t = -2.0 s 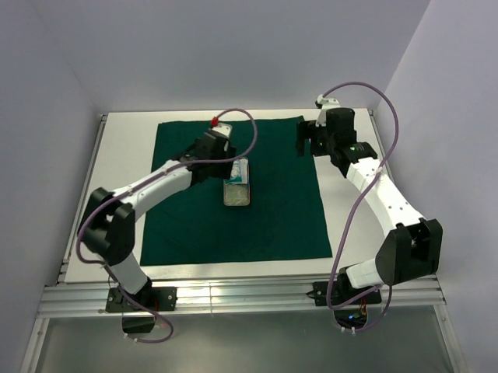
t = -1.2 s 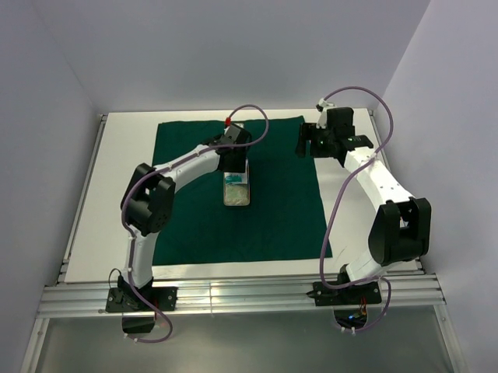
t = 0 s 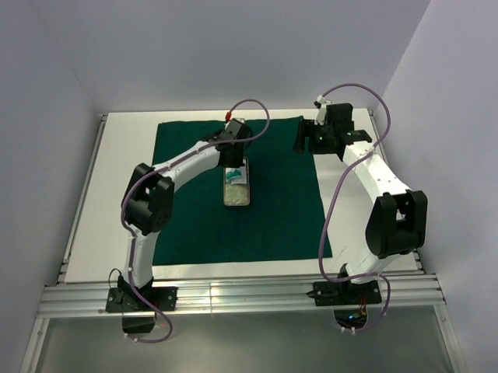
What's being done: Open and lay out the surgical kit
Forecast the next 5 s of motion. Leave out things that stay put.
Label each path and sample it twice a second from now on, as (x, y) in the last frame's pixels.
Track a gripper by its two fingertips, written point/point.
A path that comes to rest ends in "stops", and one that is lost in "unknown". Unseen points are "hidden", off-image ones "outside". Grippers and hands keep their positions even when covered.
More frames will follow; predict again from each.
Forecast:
teal and white packet: (233, 167) (193, 156) (173, 158) (170, 163) stops
flat white packet: (238, 172) (238, 172) (238, 172) (238, 172) (238, 172) (238, 172) (238, 172) (238, 172) (238, 170) (237, 163) (209, 145)
left gripper: (230, 168)/(234, 168) (192, 156)/(196, 156) (174, 158)/(177, 158) (170, 163)/(177, 163) (175, 159)/(190, 160) (202, 157)/(220, 157) (233, 170)/(247, 170) (235, 173)/(243, 173) (236, 172)/(240, 172) (235, 165)/(239, 165) (207, 147)/(211, 147)
right gripper: (296, 152)/(314, 153) (294, 153)/(311, 154) (292, 152)/(309, 153) (291, 152)/(307, 153) (286, 157)/(301, 158) (279, 165)/(293, 165) (289, 162)/(302, 163) (294, 161)/(306, 162) stops

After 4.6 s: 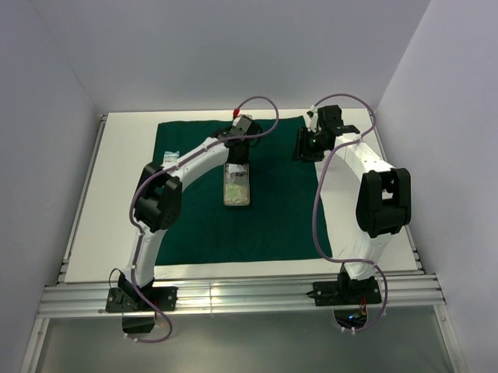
flat white packet: (237, 162) (202, 141) (197, 154) (194, 161) (192, 165) (192, 165) hidden (192, 165) stops
clear bag of pale gloves: (237, 193) (237, 193) (237, 193) (237, 193) (237, 193) (237, 193) (237, 193) (237, 193) (237, 186) (226, 162) (200, 145)
left gripper: (235, 164)/(239, 164) (200, 142)/(204, 142) (195, 155)/(199, 155) (192, 162)/(197, 162) (190, 160)/(202, 161) (204, 147)/(222, 148) (226, 182)/(243, 184) (229, 190)/(242, 191) (232, 185)/(237, 185) (221, 163)/(226, 163) (196, 146)/(200, 146)
right gripper: (294, 160)/(307, 161) (294, 160)/(307, 161) (294, 157)/(307, 158) (294, 158)/(307, 158) (294, 157)/(307, 158) (294, 157)/(307, 158) (295, 161)/(307, 162) (296, 165)/(308, 166) (296, 164)/(309, 165) (287, 165)/(299, 165) (260, 169)/(272, 169)

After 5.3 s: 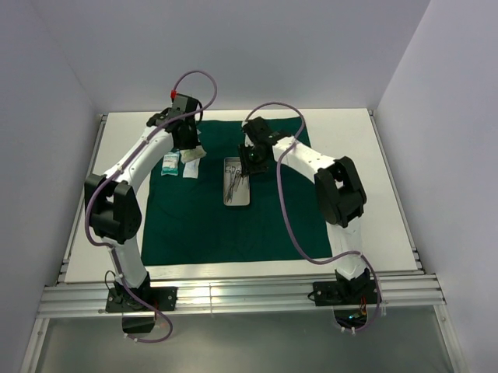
rectangular metal tray: (237, 181) (237, 181) (246, 180) (274, 168) (279, 170) (280, 171) (279, 175) (279, 181) (278, 184) stops
clear bag of pale gloves: (191, 150) (187, 152) (191, 152) (212, 153) (217, 160) (218, 163) stops
steel scissors: (232, 183) (233, 183) (242, 184) (269, 171) (274, 174) (275, 175) (274, 178) (274, 184) (273, 187) stops
ring-handled steel clamp: (235, 181) (236, 182) (245, 181) (272, 170) (276, 172) (278, 174) (277, 177) (277, 182) (275, 185) stops
steel tweezers: (238, 176) (239, 176) (247, 175) (275, 164) (280, 166) (281, 166) (280, 169) (280, 176) (279, 179) stops
flat steel scalpel handle: (242, 173) (242, 174) (250, 172) (278, 161) (282, 163) (283, 163) (282, 166) (283, 173) (282, 175) stops
left gripper: (187, 149)/(191, 149) (183, 150)/(188, 150) (187, 151)/(192, 151) (208, 152)/(213, 152) (214, 159)/(219, 159) (216, 163)/(221, 164) (212, 163)/(225, 165) (208, 157)/(230, 161) (202, 151)/(225, 154) (192, 149)/(215, 150) (181, 146)/(206, 146)
right gripper: (243, 175)/(255, 173) (247, 178)/(256, 177) (256, 175)/(260, 175) (284, 164)/(288, 164) (289, 165)/(293, 165) (291, 166)/(295, 166) (290, 169)/(294, 169) (290, 176)/(295, 176) (286, 177)/(293, 177) (275, 170)/(288, 170) (272, 178)/(284, 178)

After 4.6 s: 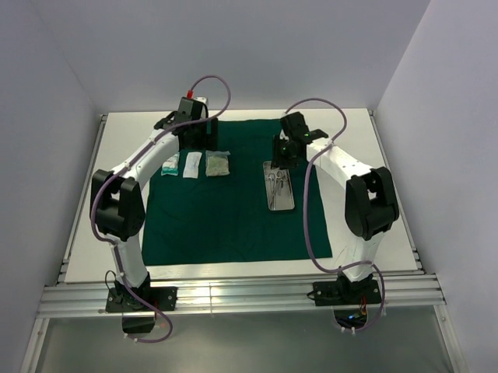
steel scissors: (273, 190) (273, 190) (273, 190) (273, 190) (273, 190) (273, 190) (274, 190) (275, 189) (275, 187) (270, 183) (250, 185)
ring-handled steel clamp: (275, 187) (275, 187) (275, 187) (275, 187) (275, 187) (275, 187) (275, 187) (276, 187) (276, 185) (272, 182) (252, 183)
left gripper: (191, 149)/(214, 150) (181, 146)/(205, 145) (181, 146)/(205, 145) (180, 147)/(205, 146) (179, 148)/(204, 147) (180, 150)/(205, 150) (180, 151)/(205, 151) (180, 152)/(205, 151) (179, 152)/(204, 151) (175, 153)/(200, 152) (168, 157)/(194, 154)
right gripper: (274, 169)/(288, 169) (272, 179)/(284, 179) (271, 185)/(282, 185) (270, 185)/(280, 185) (270, 186)/(279, 186) (271, 184)/(277, 184) (272, 185)/(276, 184) (274, 184)/(277, 184) (274, 181)/(277, 181) (269, 178)/(272, 178) (250, 178)/(253, 178)

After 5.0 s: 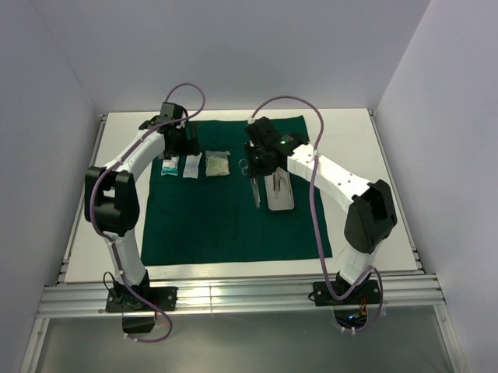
steel scissors: (251, 184) (237, 199) (241, 203) stops
ring-handled steel clamp: (253, 182) (240, 197) (244, 200) stops
steel tweezers: (278, 181) (278, 181) (278, 181) (278, 181) (278, 181) (277, 179) (276, 179) (276, 178) (277, 177) (278, 174) (266, 182)
flat steel scalpel handle: (282, 177) (282, 177) (282, 177) (282, 177) (282, 177) (282, 177) (281, 177) (279, 177) (279, 177) (279, 176) (268, 182)
left gripper: (170, 157)/(195, 155) (152, 158)/(178, 152) (152, 156)/(177, 150) (155, 151)/(180, 145) (156, 148)/(181, 141) stops
right gripper: (251, 177)/(254, 177) (237, 191)/(240, 191) (236, 193)/(246, 192) (260, 181)/(272, 180) (271, 178)/(284, 178) (268, 173)/(282, 174) (270, 175)/(281, 175) (275, 177)/(279, 177) (275, 176)/(279, 176) (276, 174)/(280, 174) (265, 177)/(269, 177)

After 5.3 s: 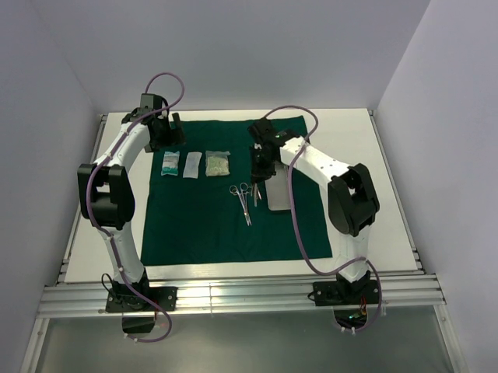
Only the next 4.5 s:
rectangular metal tray: (278, 186) (278, 186) (278, 186) (278, 186) (278, 186) (280, 174) (291, 151) (293, 145) (291, 146) (290, 148)
steel tweezers: (255, 189) (253, 194) (251, 199) stops
flat steel scalpel handle: (258, 188) (247, 193) (238, 197) stops
right gripper: (254, 183)/(258, 183) (247, 185)/(257, 185) (245, 181)/(259, 181) (268, 161)/(282, 161) (285, 183)/(298, 182) (290, 174)/(295, 173) (301, 152)/(305, 152) (303, 147)/(307, 147) (302, 148)/(306, 148) (292, 152)/(313, 151)

